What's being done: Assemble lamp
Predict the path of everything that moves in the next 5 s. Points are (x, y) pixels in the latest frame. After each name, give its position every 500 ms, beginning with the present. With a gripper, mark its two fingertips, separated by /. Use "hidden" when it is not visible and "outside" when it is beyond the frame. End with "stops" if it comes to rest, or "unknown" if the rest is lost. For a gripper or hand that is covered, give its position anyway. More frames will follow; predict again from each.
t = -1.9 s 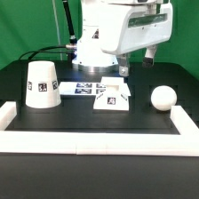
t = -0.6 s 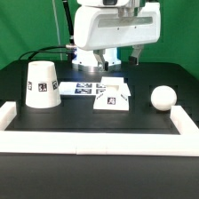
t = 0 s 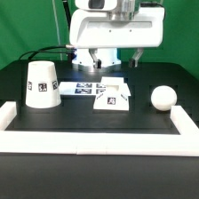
white lamp base: (111, 96) (111, 96) (111, 96) (112, 96) (113, 96) (115, 96) (115, 96) (126, 105) (131, 111) (140, 116) (156, 123)
gripper: (101, 67)/(130, 66) (96, 72)/(126, 70) (92, 74)/(122, 73) (99, 80)/(128, 79) (99, 84)/(128, 83) (104, 85)/(127, 84) (105, 85)/(127, 84) (113, 93)/(137, 91) (119, 99)/(145, 97) (127, 104)/(153, 101) (145, 114)/(174, 111)

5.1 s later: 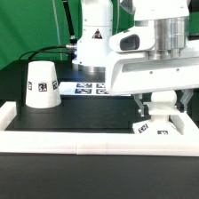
gripper: (147, 115)/(176, 112) (151, 116)/(180, 113) (144, 114)/(182, 110) (142, 84)/(178, 82) (146, 83)/(182, 81) (153, 87)/(186, 86) (147, 86)/(180, 86) (149, 85)/(180, 84) (149, 87)/(180, 86) (150, 88)/(180, 88) (148, 91)/(178, 91)

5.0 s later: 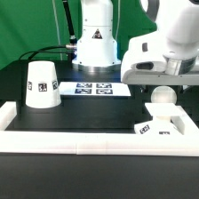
white lamp bulb: (164, 98) (164, 98) (161, 98) (161, 98) (161, 93) (159, 73) (156, 52) (159, 50) (159, 46) (159, 47) (160, 52)
gripper: (148, 91)/(178, 91) (147, 96)/(177, 96) (149, 99)/(178, 100) (147, 101)/(175, 102) (149, 102)/(173, 102) (148, 89)/(172, 86) (142, 61)/(169, 57) (145, 62)/(172, 58) (145, 47)/(175, 43) (141, 52)/(172, 49) (139, 43)/(172, 42)

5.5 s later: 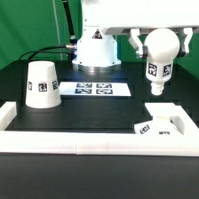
white lamp base: (161, 125) (161, 125) (161, 125) (161, 125) (159, 124) (155, 124) (152, 123) (151, 123) stops
white lamp bulb: (161, 58) (160, 61) (164, 68) (169, 74) (168, 76) (163, 74) (161, 77) (159, 79) (157, 81) (157, 81) (155, 80)
gripper: (145, 54)/(177, 54) (146, 61)/(177, 61) (152, 67)/(182, 66) (157, 74)/(187, 73) (156, 76)/(186, 75) (154, 73)/(184, 73) (149, 74)/(178, 75) (144, 79)/(174, 80) (142, 79)/(178, 80) (137, 70)/(173, 71) (136, 66)/(172, 67)

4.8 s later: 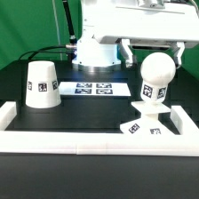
white lamp base: (149, 123) (149, 123) (149, 123) (151, 123) (151, 123) (151, 123) (154, 124) (160, 125) (163, 125) stops
white lamp bulb: (156, 81) (152, 80) (150, 80) (157, 81) (156, 81) (155, 81) (157, 81) (160, 81) (162, 82) (163, 82) (165, 83)
gripper: (136, 65)/(172, 67) (134, 68)/(170, 69) (137, 74)/(172, 73) (142, 80)/(177, 76) (137, 78)/(173, 75) (141, 77)/(171, 75) (142, 78)/(175, 75) (145, 78)/(177, 75) (152, 80)/(177, 76) (149, 79)/(186, 74) (147, 80)/(187, 75)

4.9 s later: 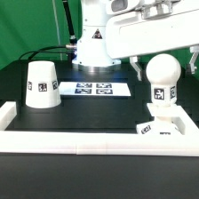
white lamp bulb: (164, 82) (170, 83) (171, 84) (170, 84) (170, 83) (170, 83) (168, 83) (165, 83) (164, 83) (166, 84) (167, 84)
gripper: (147, 80)/(187, 74) (154, 80)/(191, 76) (157, 78)/(188, 75) (160, 76)/(182, 75) (162, 77)/(178, 75) (160, 77)/(179, 75) (152, 77)/(181, 75) (147, 78)/(181, 75) (151, 81)/(182, 77) (150, 81)/(187, 77) (151, 81)/(191, 77)

